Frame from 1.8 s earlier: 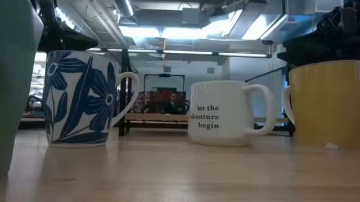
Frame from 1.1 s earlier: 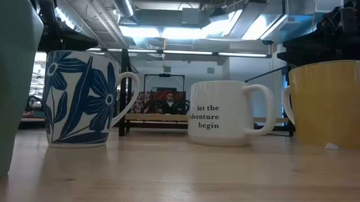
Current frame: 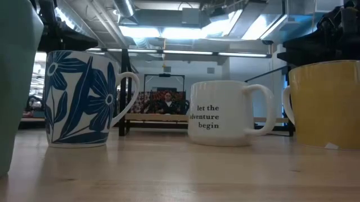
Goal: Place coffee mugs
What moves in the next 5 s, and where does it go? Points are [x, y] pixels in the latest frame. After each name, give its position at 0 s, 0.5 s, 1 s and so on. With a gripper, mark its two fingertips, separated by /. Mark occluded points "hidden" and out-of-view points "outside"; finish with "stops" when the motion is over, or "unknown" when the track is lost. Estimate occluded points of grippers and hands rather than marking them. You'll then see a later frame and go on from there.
blue floral mug: [84, 99] [84, 99] [84, 99] [84, 99] [84, 99] [84, 99] [84, 99] [84, 99] [87, 99] [71, 95] [70, 83]
robot's left gripper: [99, 44]/[99, 44] [99, 46]/[99, 46] [96, 25]/[96, 25] outside outside outside [108, 20]/[98, 4] [114, 64]/[104, 53] [118, 88]/[108, 83] [88, 94]/[78, 90] [79, 104]/[79, 104]
robot's right gripper: [283, 47]/[278, 56] [281, 48]/[278, 57] [291, 6]/[286, 21] outside/[293, 11] [293, 3]/[290, 16] [280, 40]/[278, 51] [279, 51]/[278, 61] [280, 51]/[278, 61] stops

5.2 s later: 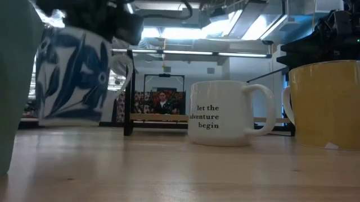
blue floral mug: [77, 77] [140, 18] [163, 31] [176, 61] [179, 85] [175, 94] [173, 96] [174, 96] [175, 96] [175, 96] [179, 95]
robot's left gripper: [86, 90]/[86, 90] [127, 20]/[127, 20] [167, 32]/[167, 32] [174, 67]/[174, 67] [174, 93]/[174, 93] [169, 100]/[169, 100] [168, 101]/[171, 100] [180, 77]/[184, 75] [175, 26]/[179, 23] outside outside
robot's right gripper: [281, 49]/[278, 59] [281, 49]/[278, 59] [281, 50]/[278, 60] [280, 51]/[278, 61] [279, 52]/[278, 62] [279, 52]/[278, 62] [281, 47]/[278, 57] [280, 20]/[278, 27] [227, 23]/[223, 23] [188, 65]/[182, 60] [191, 93]/[185, 89]

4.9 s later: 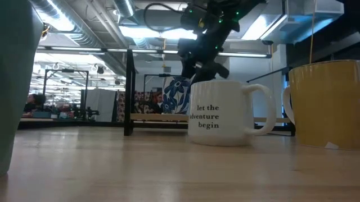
blue floral mug: [177, 95] [190, 96] [226, 95] hidden hidden hidden hidden hidden hidden hidden hidden
robot's right gripper: [190, 92]/[182, 87] [202, 94]/[201, 94] [239, 88]/[238, 88] [243, 86]/[243, 86] [248, 95]/[247, 95] [252, 95]/[250, 95] [254, 94]/[246, 95] [251, 79]/[243, 79] [256, 36]/[249, 39] [312, 31]/[301, 37] [322, 46]/[311, 52]

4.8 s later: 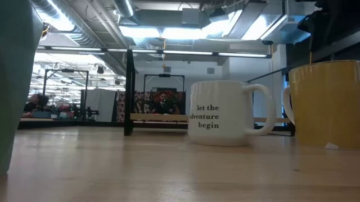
yellow mug: [327, 105] [327, 105] [327, 105] [327, 105] [327, 105] [327, 105] [327, 105] [327, 105] [327, 105] [323, 104] [319, 103]
robot's left gripper: outside outside outside outside [261, 24]/[266, 16] [281, 43]/[289, 35] [287, 56]/[298, 50] [287, 64]/[299, 59] [288, 75]/[300, 72] [288, 85]/[299, 82] [295, 82]/[296, 82]
robot's right gripper: [329, 43]/[315, 50] [313, 56]/[304, 60] [321, 67]/[310, 70] [354, 40]/[339, 48] outside/[359, 44] stops

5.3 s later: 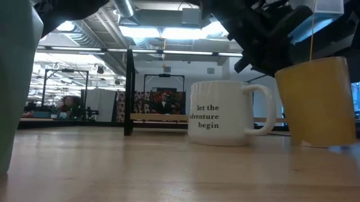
yellow mug: [317, 103] [286, 97] [256, 91] [242, 87] [239, 86] [234, 87] [230, 89] [228, 91] stops
robot's left gripper: [294, 82]/[294, 82] [255, 66]/[255, 66] [233, 74]/[233, 74] [235, 74]/[235, 74] [234, 74]/[234, 74] [230, 76]/[230, 76] [228, 77]/[228, 77] [226, 78]/[226, 78] [226, 79]/[226, 79] [224, 69]/[225, 69] [214, 33]/[216, 30]
robot's right gripper: outside/[359, 44] outside/[355, 44] outside/[354, 44] outside/[352, 43] outside/[352, 43] outside/[352, 43] outside/[352, 43] outside/[352, 43] outside/[352, 43] [346, 27]/[337, 37] [269, 41]/[270, 45]

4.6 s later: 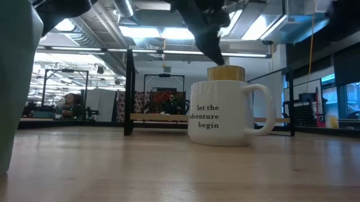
robot's left gripper: [222, 65]/[224, 64] [211, 20]/[213, 17] outside outside outside outside outside outside outside outside outside
robot's right gripper: [330, 25]/[322, 35] [257, 41]/[259, 44] [226, 51]/[226, 50] [229, 60]/[228, 60] [240, 61]/[238, 62] [238, 69]/[236, 70] [230, 75]/[229, 74] [222, 72]/[221, 70] [236, 42]/[230, 43] [241, 62]/[238, 61] [234, 65]/[233, 65]

